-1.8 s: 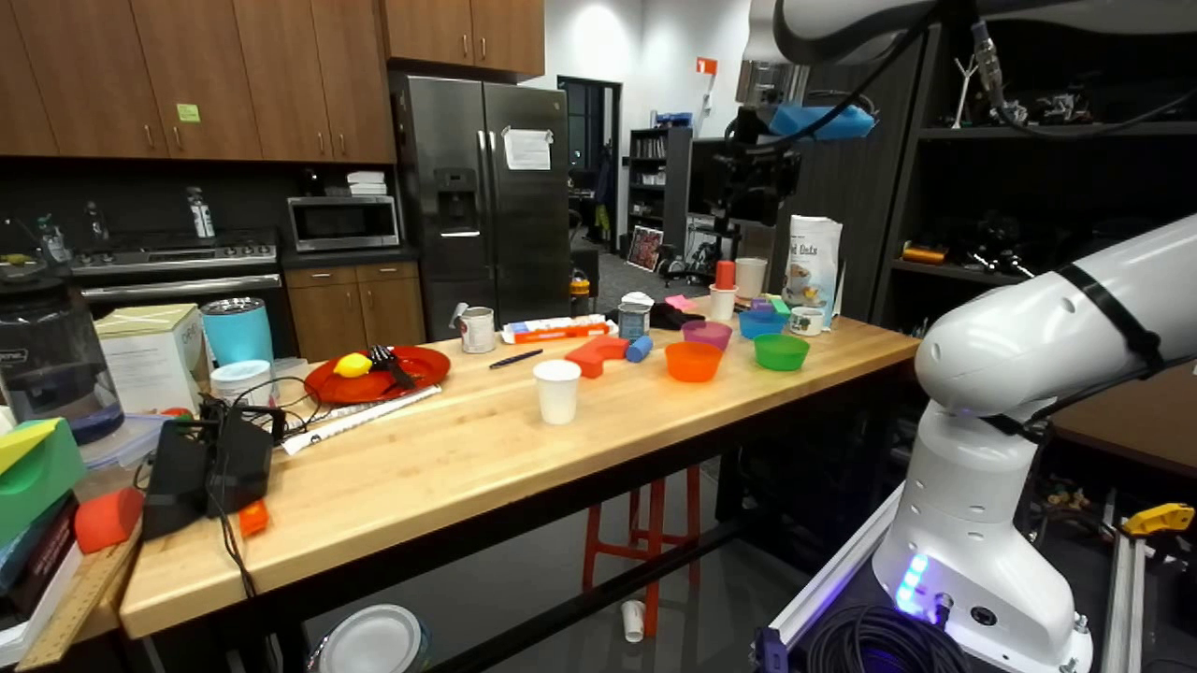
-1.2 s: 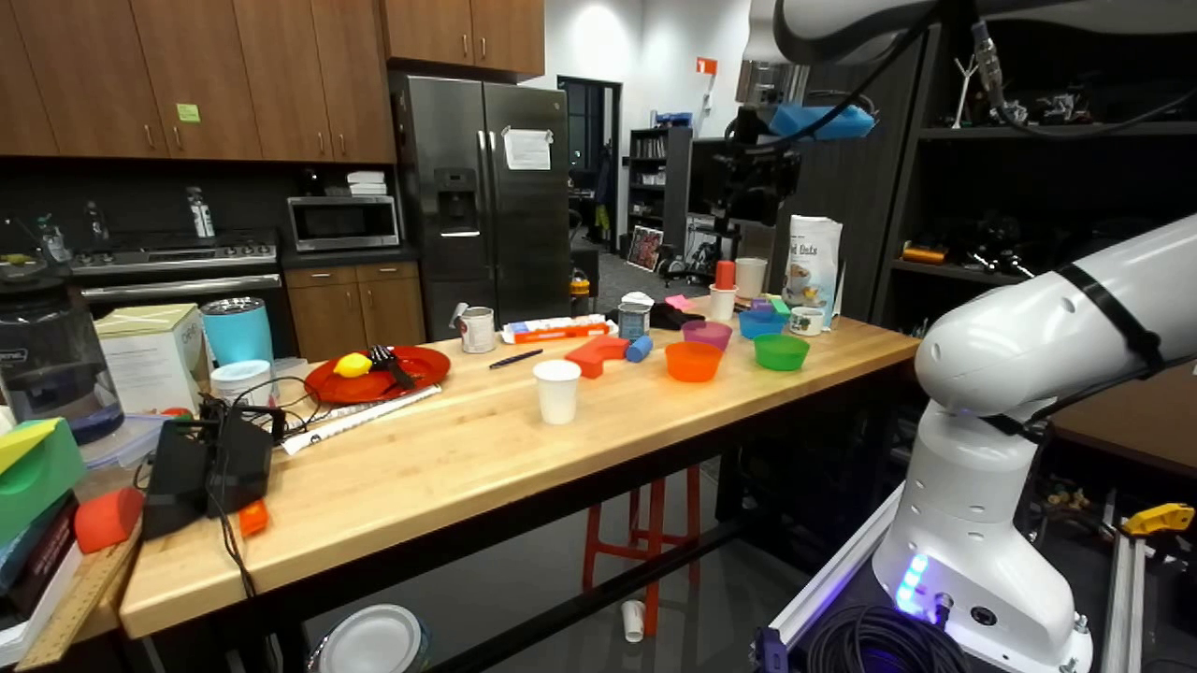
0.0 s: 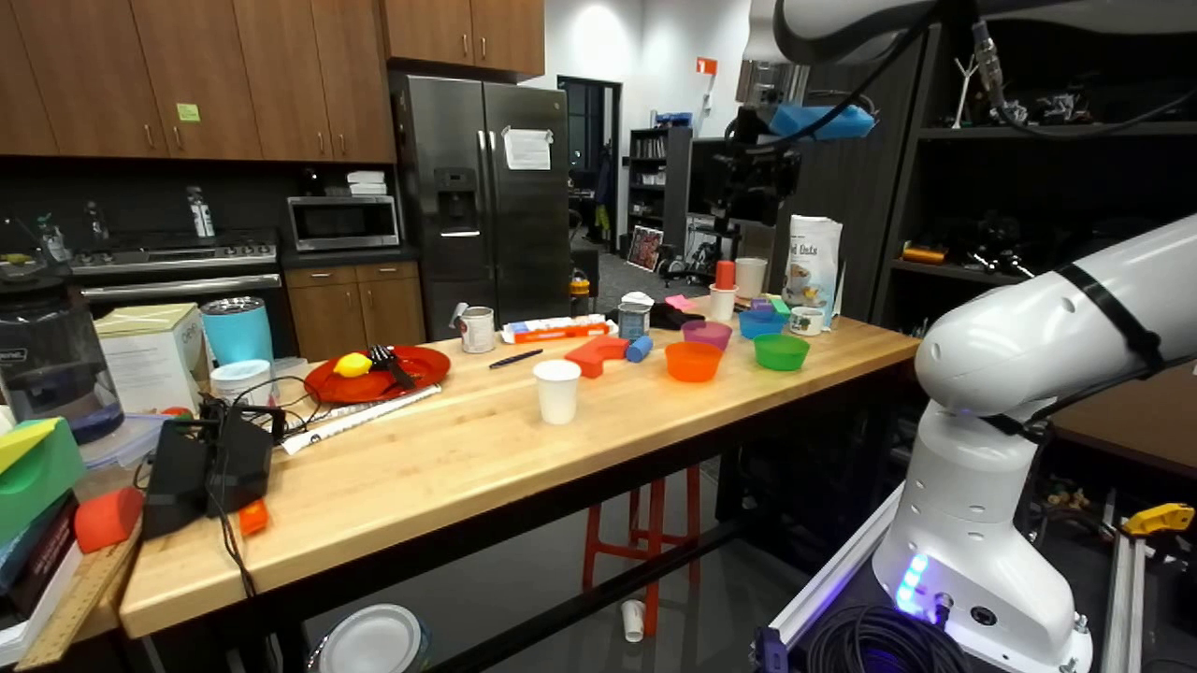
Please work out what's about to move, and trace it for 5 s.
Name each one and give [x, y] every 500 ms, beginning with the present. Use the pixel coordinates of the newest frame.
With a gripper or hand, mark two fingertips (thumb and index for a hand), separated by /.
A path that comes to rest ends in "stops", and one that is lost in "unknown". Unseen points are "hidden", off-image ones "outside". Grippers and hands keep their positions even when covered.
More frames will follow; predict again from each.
person's hand: outside outside outside outside outside outside [101, 284]/[107, 292] [318, 335]/[317, 347] [499, 282]/[494, 292] outside outside

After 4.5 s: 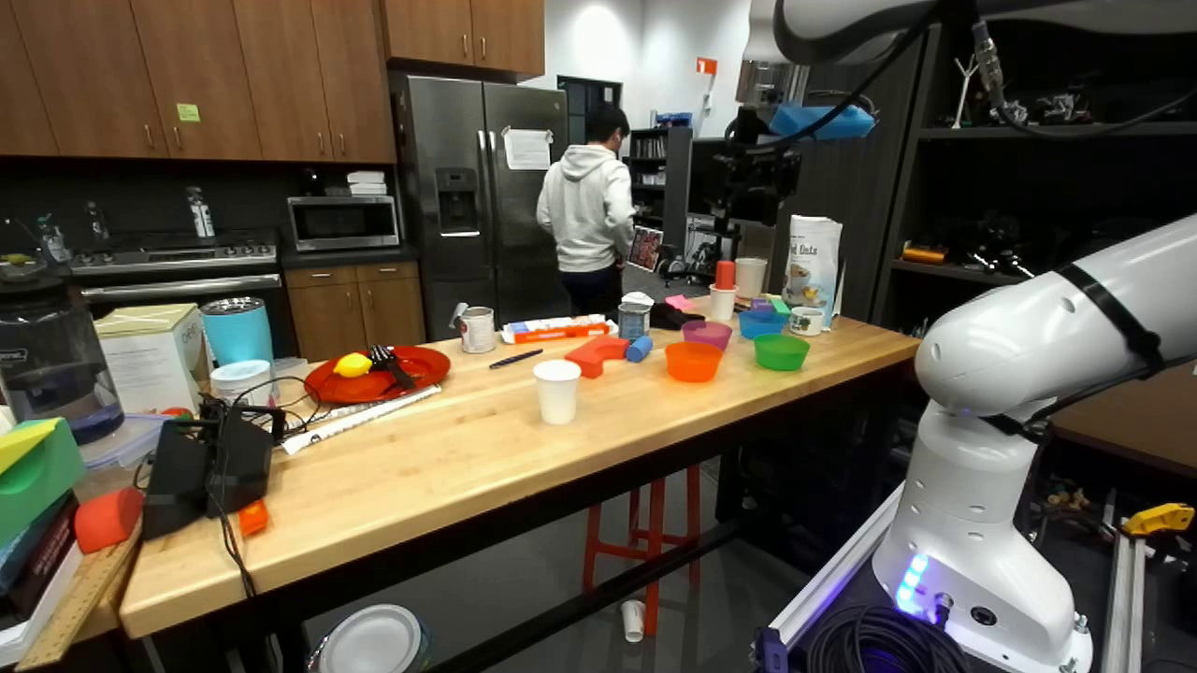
gripper: [763, 229]/[720, 237] [763, 229]/[720, 237] [763, 229]/[720, 237] [763, 230]/[720, 238] [793, 283]/[747, 286] [825, 273]/[776, 267] [824, 269]/[776, 262] [836, 252]/[792, 241] [784, 286]/[747, 273] [772, 311]/[735, 299] [753, 295]/[717, 289]

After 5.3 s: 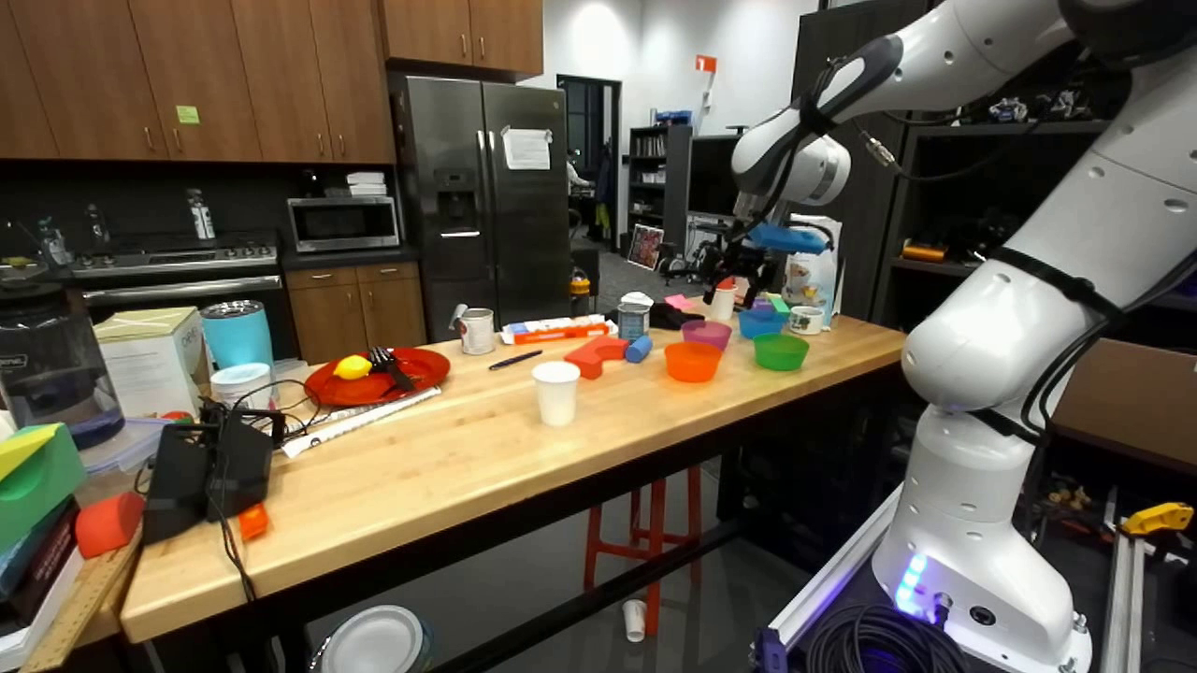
gripper: [744, 310]/[707, 307] [738, 346]/[700, 344] [735, 346]/[698, 345] [728, 317]/[697, 324] [710, 324]/[686, 331] [721, 350]/[694, 353] [726, 349]/[699, 352] [721, 316]/[692, 320] [706, 320]/[676, 321] [696, 344]/[666, 343] [688, 359]/[657, 356]

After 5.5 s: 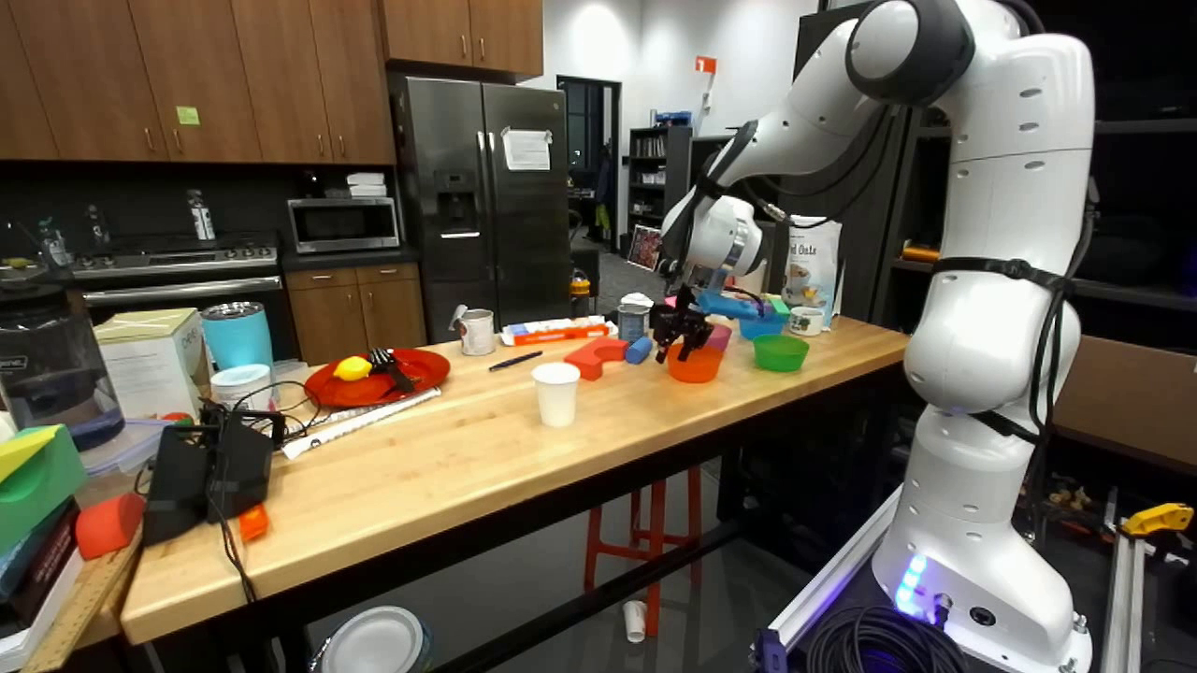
orange bowl: [692, 361] [690, 356] [688, 350] [697, 336] [724, 312] [741, 305] [736, 304] [732, 313] [741, 317] [753, 307] [734, 300]
gripper: [679, 365]/[659, 363] [670, 362]/[663, 362] [668, 350]/[664, 350] [676, 332]/[674, 332] [701, 308]/[700, 308] [721, 303]/[720, 304] [712, 300]/[711, 301] [709, 316]/[708, 316] [718, 317]/[717, 317] [733, 304]/[732, 304] [709, 296]/[708, 296]

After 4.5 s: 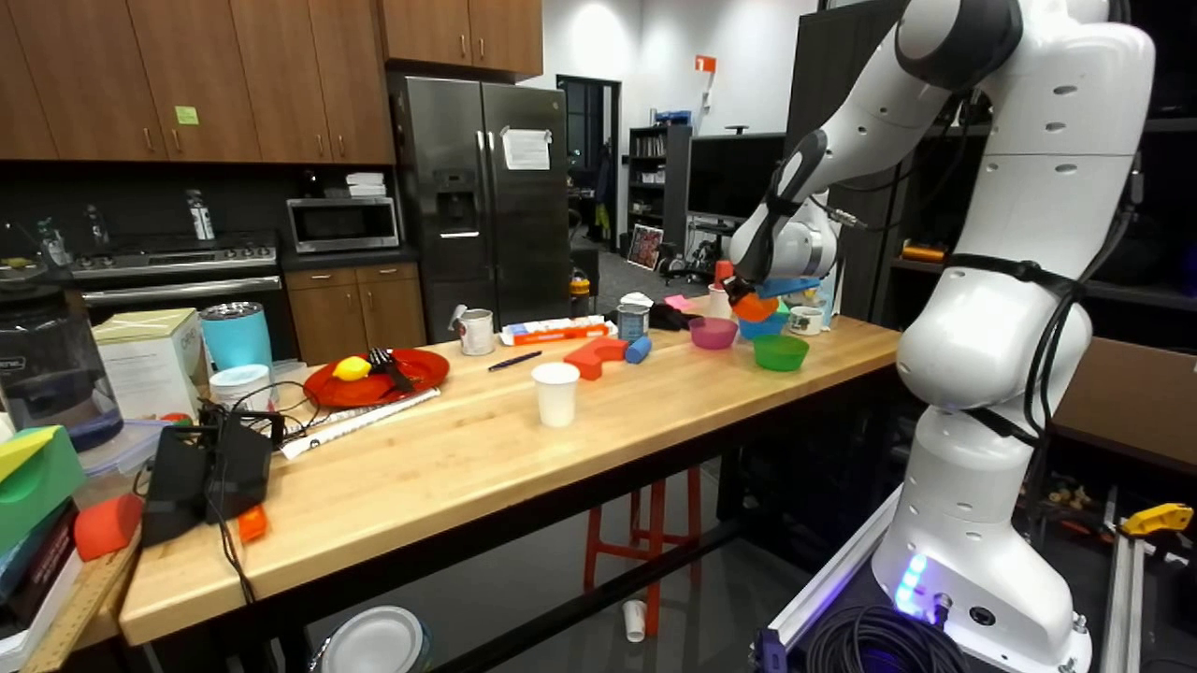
orange bowl: [754, 307] [733, 300] [752, 306] [749, 300] [731, 302] [728, 317] stops
gripper: [732, 303]/[731, 304] [710, 297]/[709, 297] [734, 305]/[733, 305] [729, 295]/[727, 296] [706, 300]/[705, 300] [714, 315]/[709, 316] [724, 317]/[704, 321] [729, 317]/[700, 322] [748, 297]/[718, 306] [768, 287]/[738, 296] [762, 303]/[737, 308]

